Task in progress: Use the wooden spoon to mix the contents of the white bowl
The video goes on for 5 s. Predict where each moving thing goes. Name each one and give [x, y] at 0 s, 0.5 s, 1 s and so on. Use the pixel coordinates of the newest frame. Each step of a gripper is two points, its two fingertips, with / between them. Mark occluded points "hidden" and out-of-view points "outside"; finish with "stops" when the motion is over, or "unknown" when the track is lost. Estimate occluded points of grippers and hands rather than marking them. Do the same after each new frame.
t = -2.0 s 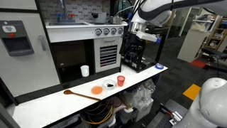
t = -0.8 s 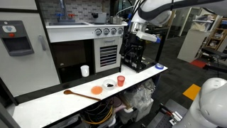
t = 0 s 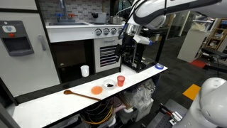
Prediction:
gripper: [125, 60]/[117, 61] [112, 71]/[106, 75] [105, 79]/[100, 85] [98, 80]/[93, 87] [95, 82]/[90, 89] [95, 82]/[90, 89] [95, 84]/[90, 91] [92, 87]/[88, 95] [87, 88]/[83, 97] [85, 90]/[80, 99] [85, 91]/[80, 99]

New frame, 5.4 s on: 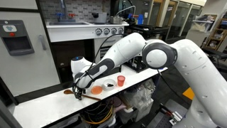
wooden spoon: [81, 95] [81, 95] [81, 94] [80, 89] [81, 86] [89, 84] [100, 79] [110, 73] [112, 68] stops
gripper: [84, 93]/[80, 99] [82, 95]/[81, 97] [82, 94]/[82, 95] [81, 88]/[80, 89] [82, 85]/[81, 86] [90, 83]/[90, 85] [101, 78]/[101, 80] [111, 72]/[112, 73] [114, 66]/[115, 67] [115, 64]/[116, 65] [114, 67]/[115, 68]

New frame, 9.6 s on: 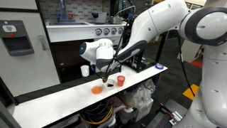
wooden spoon: [112, 68] [112, 68] [112, 68] [112, 68] [112, 68] [113, 66] [114, 65] stops
gripper: [114, 67]/[115, 68] [114, 67]/[115, 68] [114, 67]/[115, 68] [114, 67]/[115, 68] [114, 67]/[115, 68] [115, 63]/[116, 64] [113, 60]/[114, 61] [113, 65]/[114, 65] stops

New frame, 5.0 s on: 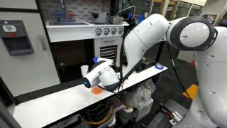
wooden spoon: [114, 64] [114, 66] [115, 67] [114, 68] [113, 68] [112, 69] [111, 69] [112, 69] stops
gripper: [114, 66]/[115, 66] [114, 66]/[115, 66] [114, 68]/[115, 68] [114, 69]/[116, 70] [112, 69]/[114, 70] [110, 69]/[111, 69] [109, 71]/[110, 71] [111, 70]/[112, 71] [115, 67]/[116, 68] [115, 67]/[116, 67] [113, 68]/[115, 69]

